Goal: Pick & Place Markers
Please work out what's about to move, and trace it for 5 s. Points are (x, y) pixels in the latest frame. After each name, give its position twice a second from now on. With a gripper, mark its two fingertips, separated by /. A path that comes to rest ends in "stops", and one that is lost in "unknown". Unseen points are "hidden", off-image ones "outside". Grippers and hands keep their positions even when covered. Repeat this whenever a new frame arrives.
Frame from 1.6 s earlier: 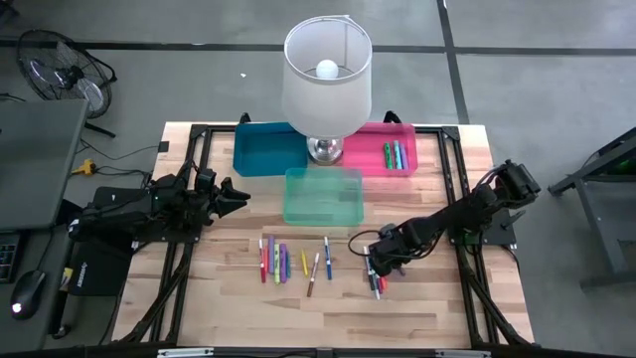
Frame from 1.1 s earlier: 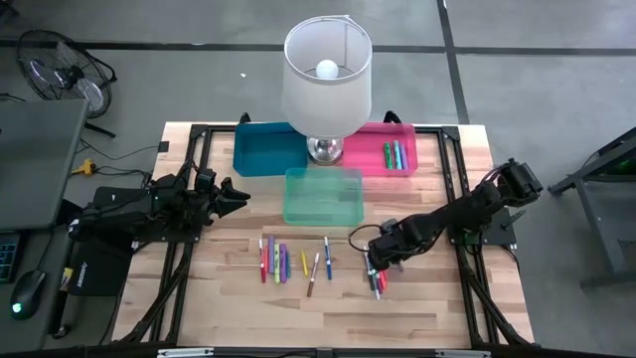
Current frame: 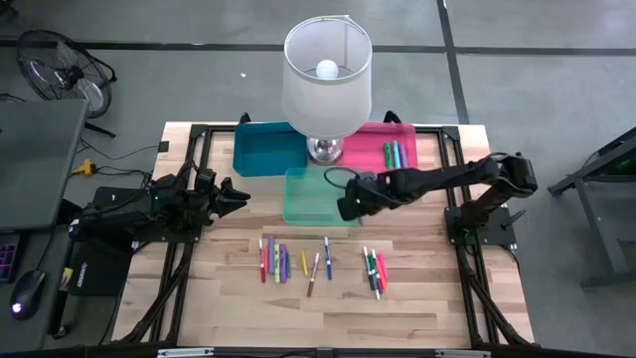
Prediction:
purple crayon: (359, 216) (353, 213) (347, 210) hidden (347, 210) stops
robot's right gripper: (356, 210)/(358, 209) (350, 203)/(352, 203) (349, 204)/(353, 203) (348, 215)/(352, 214) (371, 247)/(375, 246) (378, 258)/(387, 256) (382, 258)/(391, 255) (379, 258)/(387, 256) stops

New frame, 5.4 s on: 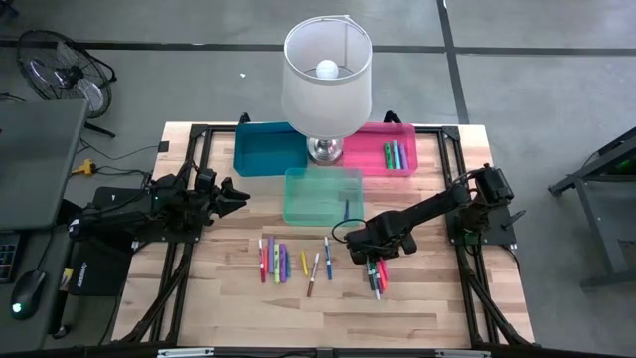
pink crayon: (383, 266) (384, 266) (383, 263) (378, 254) (358, 234) (348, 208) (350, 208) (354, 206) stops
robot's right gripper: (379, 263)/(385, 261) (381, 262)/(383, 262) (383, 257)/(385, 257) (378, 244)/(380, 244) (355, 221)/(357, 221) (346, 196)/(348, 196) (347, 200)/(350, 200) (345, 202)/(352, 201) (345, 220)/(352, 218) (365, 245)/(373, 243) (383, 260)/(392, 258)

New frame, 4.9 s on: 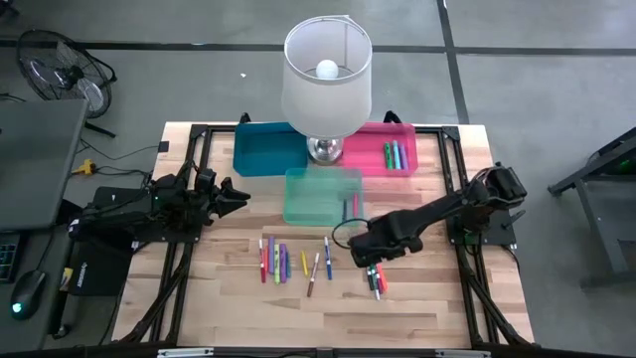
orange-red crayon: (383, 277) (383, 277) (383, 277) (383, 277) (383, 278) (384, 278) (387, 279) (387, 279) (383, 274) (367, 248) (351, 218)
robot's right gripper: (380, 257)/(389, 255) (385, 268)/(393, 265) (380, 272)/(389, 269) (382, 273)/(390, 271) (382, 274)/(390, 273) (383, 273)/(391, 272) (386, 273)/(388, 272) (386, 273)/(388, 273) (381, 266)/(383, 265) (363, 238)/(364, 238) (348, 200)/(349, 200)

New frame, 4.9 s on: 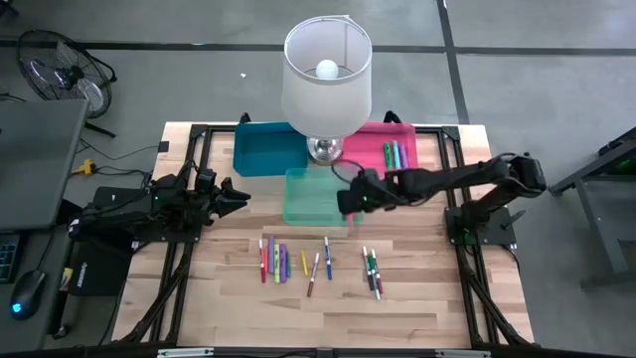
orange-red crayon: (352, 221) (346, 208) hidden hidden (332, 204) stops
robot's right gripper: (349, 206)/(350, 206) (342, 198)/(345, 197) (342, 202)/(346, 201) (339, 208)/(347, 206) (342, 223)/(350, 221) (349, 249)/(357, 246) (362, 270)/(370, 266) (379, 281)/(387, 278) (390, 284)/(399, 281) (382, 273)/(390, 270) (377, 272)/(385, 269)

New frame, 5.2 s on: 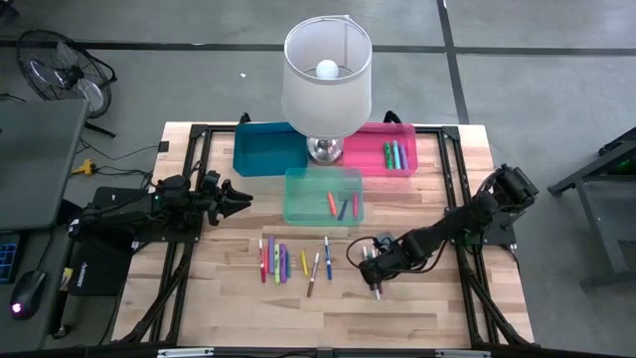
maroon-capped white marker: (378, 271) (380, 271) (382, 270) (383, 268) (379, 261) (376, 254) (362, 237) (333, 206) (323, 197) stops
black-capped white marker: (369, 268) (362, 269) (356, 269) (351, 270) stops
robot's left gripper: (252, 199)/(250, 204) (252, 199)/(250, 204) (252, 199)/(250, 204) (252, 199)/(250, 205) (252, 199)/(250, 205) (252, 202)/(250, 206) (252, 199)/(249, 204) (254, 189)/(251, 194) (272, 181)/(271, 188) (310, 189)/(308, 196) (324, 192)/(321, 199)
robot's right gripper: (377, 272)/(385, 269) (377, 275)/(385, 272) (388, 280)/(396, 277) (394, 281)/(398, 279) (397, 280)/(398, 279) (390, 270)/(391, 270) (361, 249)/(362, 248) (329, 216)/(329, 216) (323, 208)/(323, 207) stops

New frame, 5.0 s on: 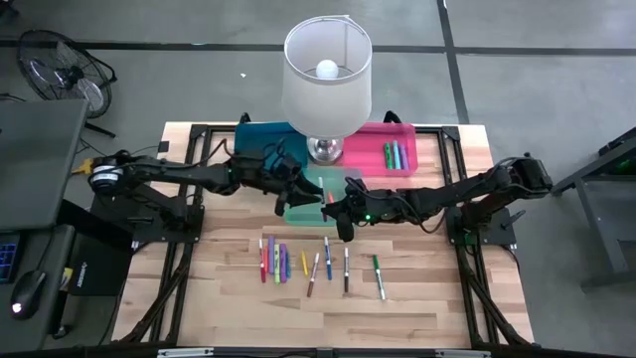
maroon-capped white marker: (323, 199) (328, 195) (333, 192) (333, 193) (328, 192) (325, 189) (324, 185) (325, 187) (325, 191) (323, 193) (315, 192)
robot's left gripper: (324, 192)/(321, 199) (324, 190)/(322, 197) (324, 189)/(323, 197) (325, 182)/(324, 190) (325, 179)/(325, 187) (325, 180)/(325, 187) (326, 177)/(325, 185) (332, 182)/(331, 188) (331, 186)/(331, 188) (331, 189)/(330, 190) (314, 186)/(315, 188)
robot's right gripper: (322, 211)/(323, 210) (325, 212)/(326, 211) (332, 203)/(333, 202) (336, 202)/(336, 201) (328, 203)/(328, 202) (324, 198)/(325, 197) (323, 196)/(324, 195) (325, 198)/(326, 197) (325, 198)/(326, 197) (325, 203)/(328, 198) (341, 201)/(344, 196)

